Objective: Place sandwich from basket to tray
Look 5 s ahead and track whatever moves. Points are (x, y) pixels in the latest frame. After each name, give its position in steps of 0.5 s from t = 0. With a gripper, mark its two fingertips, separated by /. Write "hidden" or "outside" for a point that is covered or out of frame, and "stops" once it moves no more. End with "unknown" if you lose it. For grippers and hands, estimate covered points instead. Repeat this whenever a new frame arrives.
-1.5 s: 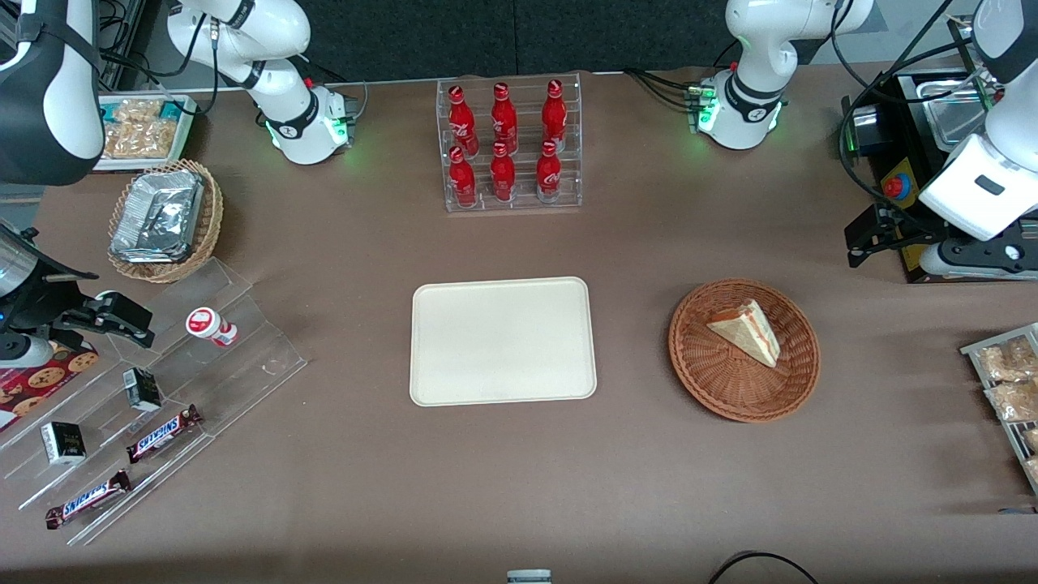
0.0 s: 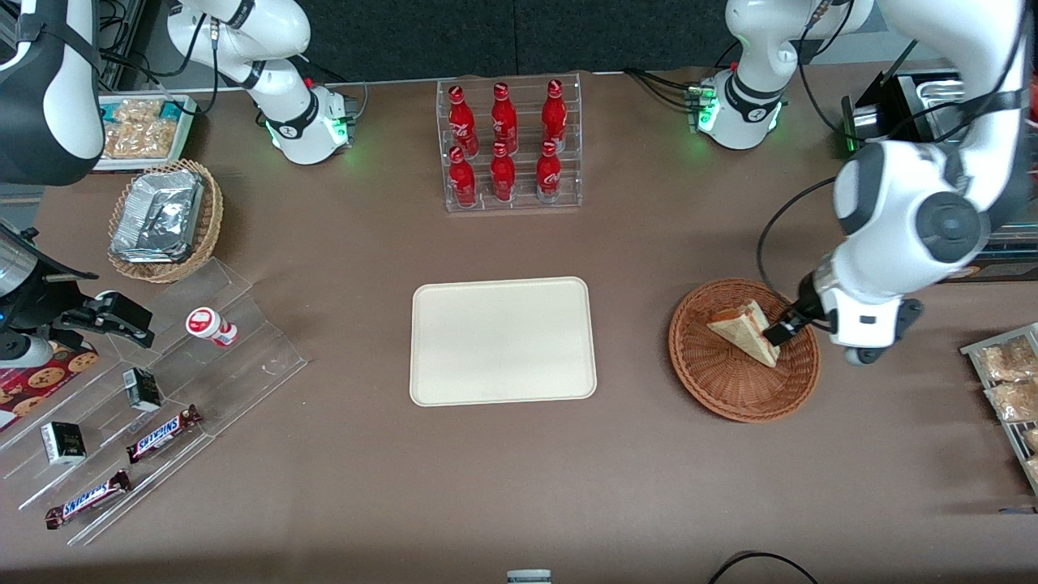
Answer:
triangular sandwich: (748, 331) (748, 331) (748, 331) (749, 334) (743, 345) (675, 342) (563, 329) (510, 323) (503, 328) (497, 332) (496, 333)
gripper: (770, 335)/(805, 301) (747, 336)/(772, 301) (739, 337)/(761, 303) (736, 340)/(752, 315) (745, 340)/(751, 331) (663, 329)/(671, 323) (552, 306)/(562, 303) (507, 305)/(515, 304) (496, 323)/(503, 323) (483, 328)/(512, 327) (518, 345)/(566, 338)

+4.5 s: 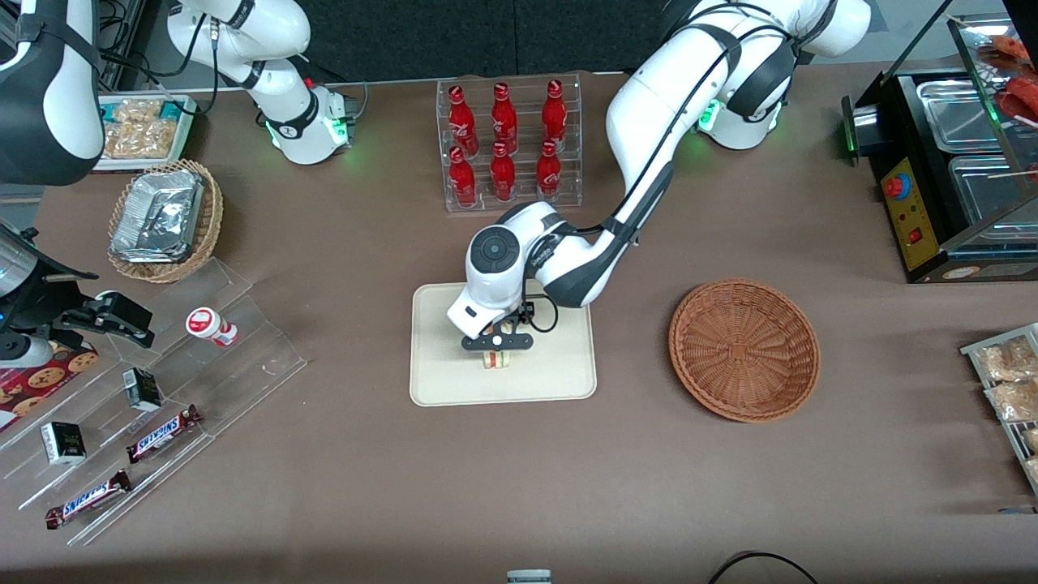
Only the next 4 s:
gripper: (483, 329)/(513, 327) (523, 345)/(571, 339) (627, 337)/(675, 337) (743, 323)/(793, 326) (835, 278)/(896, 280) (864, 269)/(932, 271) (881, 264)/(950, 263) stops

